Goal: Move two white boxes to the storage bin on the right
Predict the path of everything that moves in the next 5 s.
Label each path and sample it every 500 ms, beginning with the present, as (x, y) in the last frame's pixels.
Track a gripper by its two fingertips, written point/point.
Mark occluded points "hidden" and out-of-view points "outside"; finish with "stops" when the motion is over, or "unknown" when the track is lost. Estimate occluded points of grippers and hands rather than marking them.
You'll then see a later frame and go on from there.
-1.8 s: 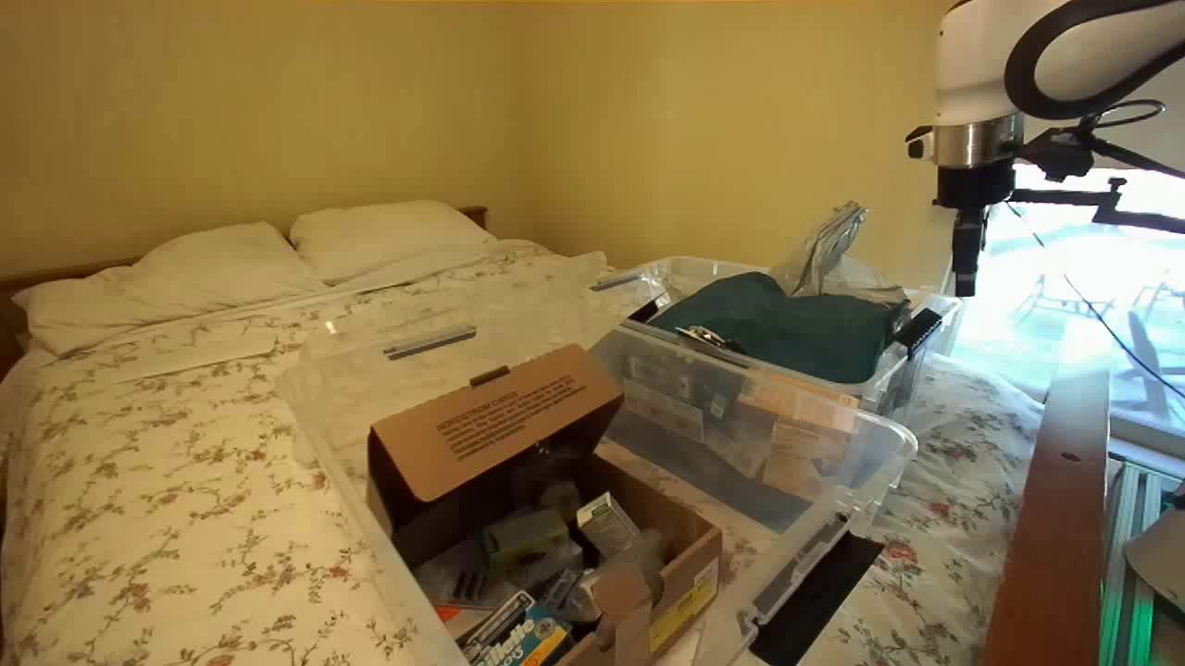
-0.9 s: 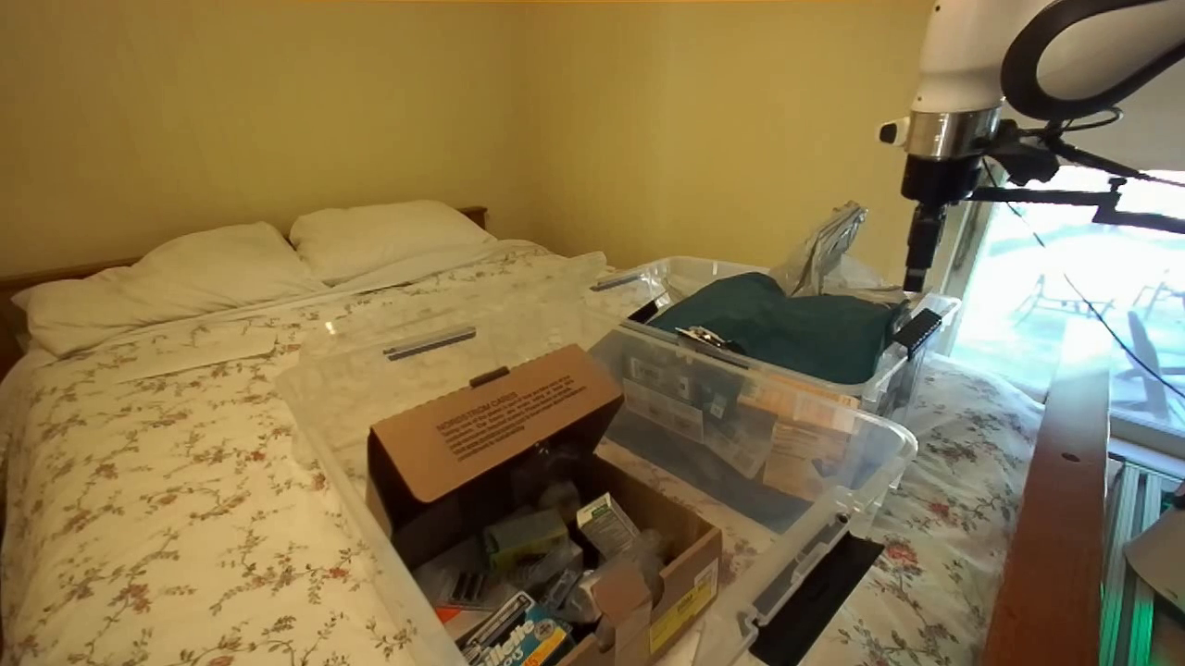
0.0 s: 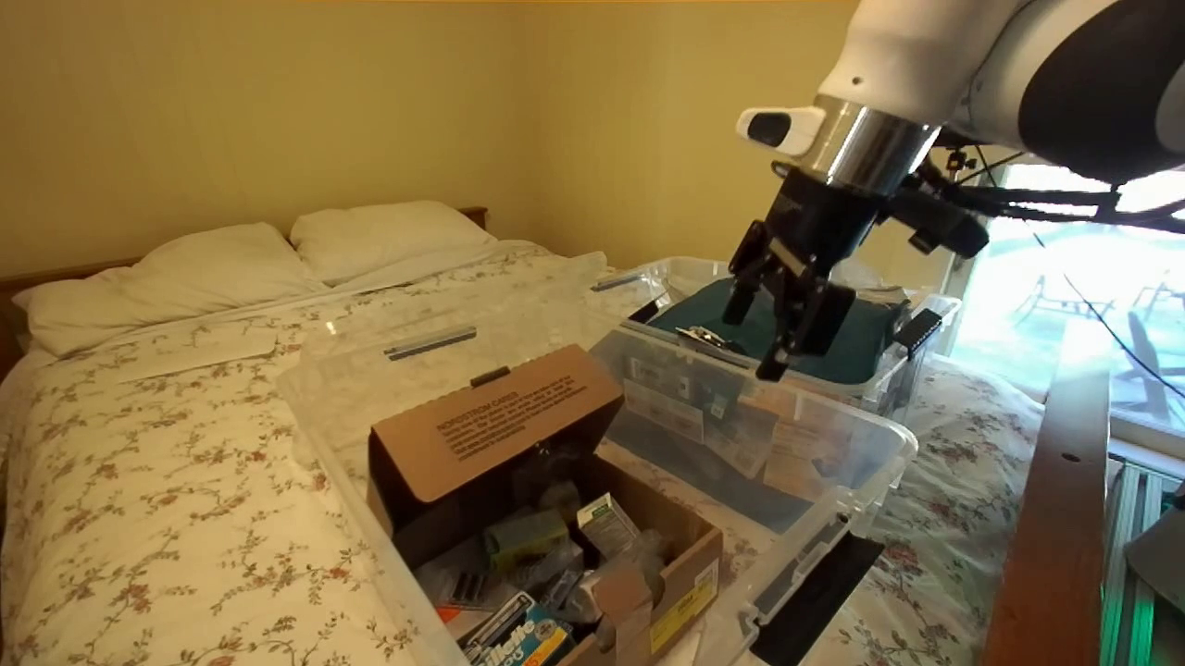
tall white printed box: (609, 529) (609, 529) (609, 529) (609, 529) (609, 529) (609, 529) (609, 529) (609, 529) (608, 531) (603, 531) (592, 511)
gripper: (729, 322)/(761, 373) (651, 445)/(707, 505) (628, 467)/(680, 529) (570, 472)/(592, 551) (573, 464)/(591, 542) (601, 472)/(625, 546) (585, 486)/(604, 558) (584, 479)/(602, 550) (600, 482)/(613, 532) (602, 499)/(608, 520) (584, 476)/(587, 490)

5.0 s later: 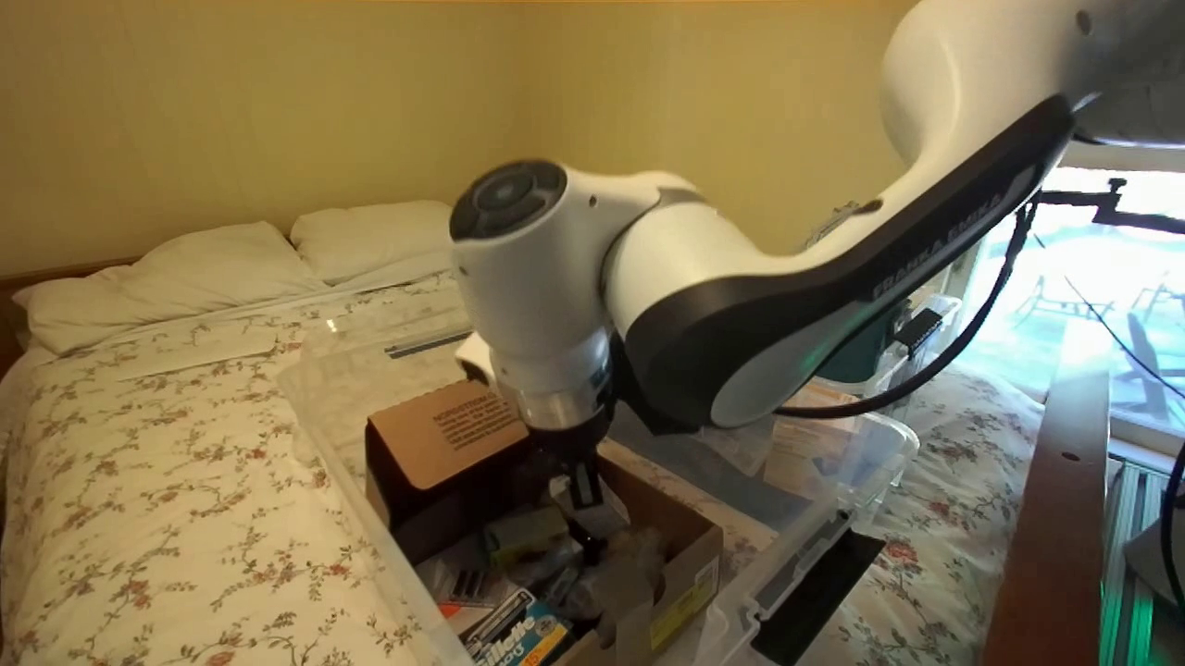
tall white printed box: (592, 511) (568, 387) (623, 235) (631, 211) (654, 209) (614, 247) (604, 254) (593, 248) (614, 250) (626, 289) hidden
gripper: (584, 476)/(587, 490) (565, 351)/(564, 367) (643, 176)/(638, 189) (641, 178)/(636, 190) (667, 177)/(660, 185) (621, 223)/(612, 227) (617, 233)/(607, 235) (601, 231)/(592, 233) (631, 219)/(623, 222) (636, 271)/(626, 275) (640, 241)/(607, 251)

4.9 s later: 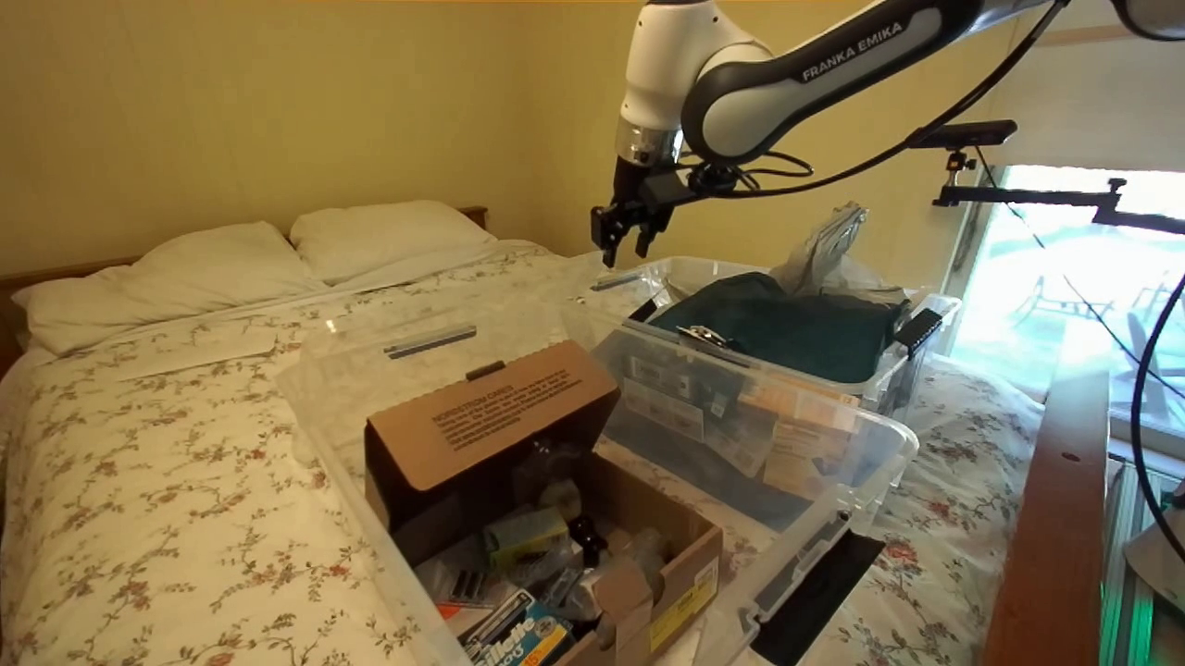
gripper: (638, 254)/(609, 263) (693, 161)/(649, 184) (685, 176)/(637, 198) (684, 182)/(637, 204) (670, 265)/(636, 300) (666, 370)/(631, 425) (661, 387)/(616, 444) (595, 559)/(527, 642) (512, 505)/(431, 558) (510, 481)/(436, 530) (570, 445)/(521, 491)

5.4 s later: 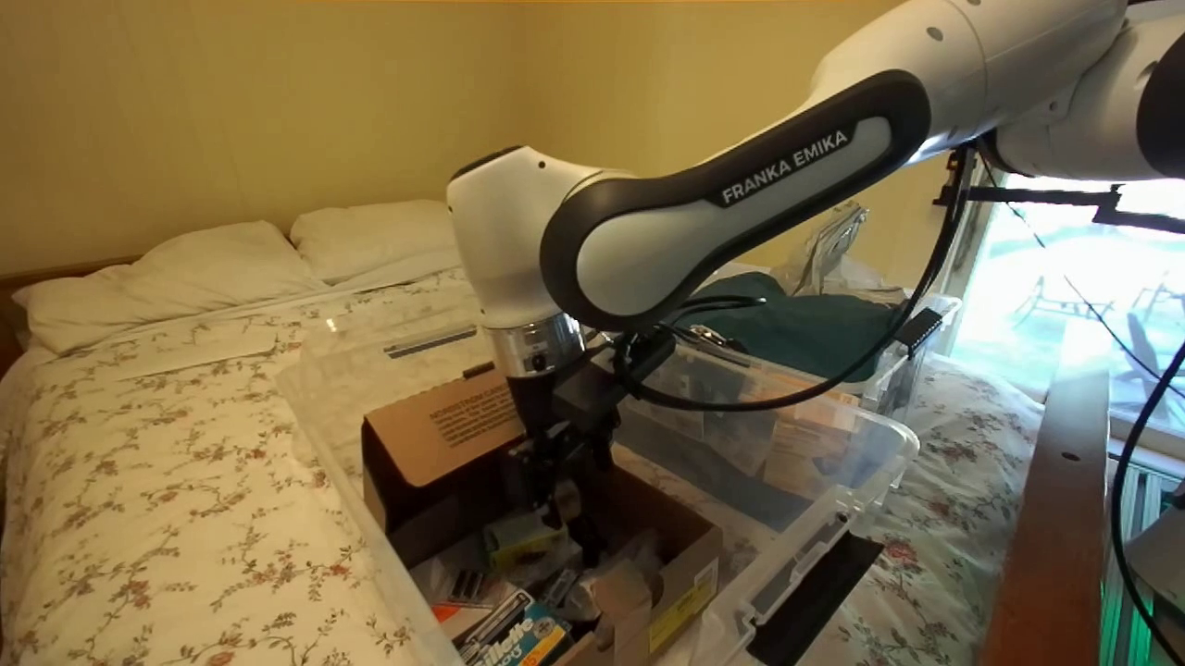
small white box: (548, 564) (548, 564) (548, 564) (548, 564) (548, 564) (548, 564) (551, 566) (583, 506) (641, 424) (686, 357) (671, 294)
gripper: (604, 469)/(555, 520) (604, 467)/(556, 518) (606, 482)/(557, 535) (600, 529)/(544, 585) (579, 542)/(518, 593) (576, 551)/(519, 589) (565, 557)/(529, 579) (601, 509)/(567, 532) (655, 419)/(622, 437) (699, 357)/(663, 367) (684, 330)/(646, 333)

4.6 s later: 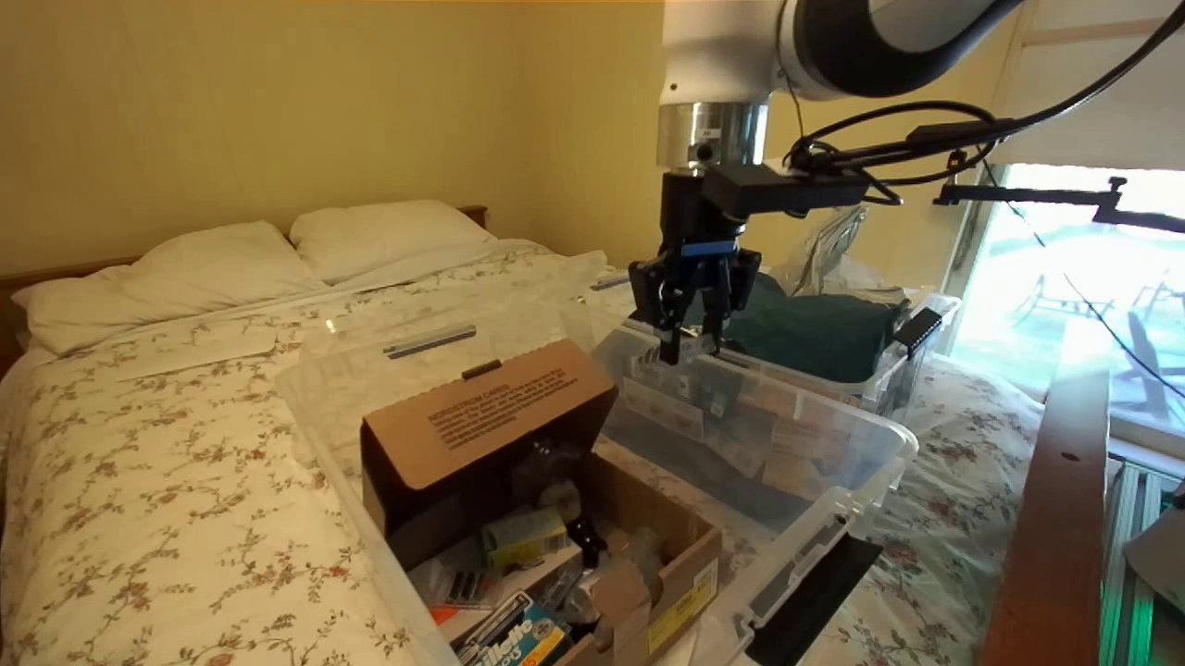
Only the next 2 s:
small white box: (693, 346) (666, 282) (645, 225) (666, 230) (687, 281)
gripper: (705, 351)/(669, 360) (671, 311)/(633, 310) (660, 230)/(626, 223) (678, 238)/(649, 233) (707, 291)/(677, 290)

